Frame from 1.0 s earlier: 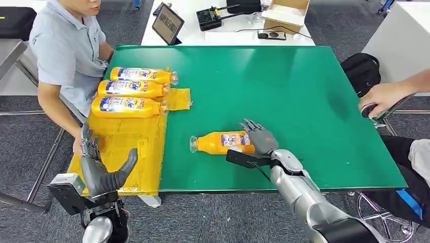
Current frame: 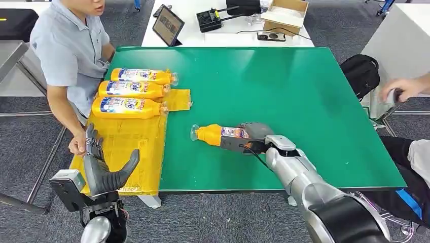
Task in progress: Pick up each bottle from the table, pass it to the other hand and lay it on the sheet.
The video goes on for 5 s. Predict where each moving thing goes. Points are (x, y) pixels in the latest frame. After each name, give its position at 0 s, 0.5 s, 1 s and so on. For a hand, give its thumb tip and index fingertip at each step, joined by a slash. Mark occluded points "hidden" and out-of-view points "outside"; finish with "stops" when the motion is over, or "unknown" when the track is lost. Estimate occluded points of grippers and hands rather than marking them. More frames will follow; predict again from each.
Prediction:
orange detergent bottle: (225, 137) (204, 132) (204, 124) (167, 144) (149, 155) (144, 161) (138, 165) (136, 161) (137, 159) (130, 147) (120, 127)
left robot hand: (137, 151)/(91, 125) (148, 167)/(110, 136) (171, 184)/(141, 142) (180, 182)/(149, 146) (180, 180)/(151, 143) (173, 177)/(151, 136) (168, 173)/(146, 135) (166, 170)/(148, 141) (169, 169)/(151, 140) (154, 163)/(139, 129) (138, 134)/(114, 119)
right robot hand: (232, 146)/(239, 126) (219, 154)/(221, 125) (214, 149)/(224, 117) (186, 166)/(189, 132) (173, 177)/(170, 141) (170, 183)/(162, 147) (165, 189)/(154, 150) (161, 194)/(150, 146) (161, 197)/(155, 143) (160, 208)/(144, 157) (154, 219)/(133, 170)
human hand on the left: (88, 143)/(83, 152) (88, 144)/(82, 154) (106, 138)/(105, 146) (105, 139)/(102, 148) (107, 138)/(102, 148) (110, 137)/(104, 147) (110, 137)/(105, 147) (106, 136)/(100, 145) (79, 81)/(81, 91) (69, 114)/(68, 125) (84, 138)/(78, 147)
human hand on the right: (400, 100)/(383, 99) (417, 96)/(410, 103) outside outside outside outside outside outside outside outside outside

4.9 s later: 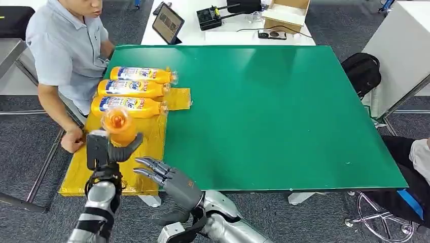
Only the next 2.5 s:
orange detergent bottle: (120, 128) (123, 124) (137, 139) (141, 141) (154, 140) (163, 142)
left robot hand: (140, 134)/(114, 121) (125, 132)/(117, 110) (140, 144)/(135, 124) (147, 146)/(142, 125) (163, 148)/(163, 121) (168, 149)/(177, 121)
right robot hand: (155, 219)/(134, 170) (151, 217)/(130, 170) (148, 222)/(127, 173) (151, 218)/(129, 170) (158, 212)/(136, 165) (163, 207)/(141, 161)
human hand on the left: (83, 138)/(78, 147) (85, 139)/(78, 148) (77, 154)/(69, 160) stops
human hand on the right: outside outside (416, 194)/(408, 207) (418, 191)/(420, 205) outside outside

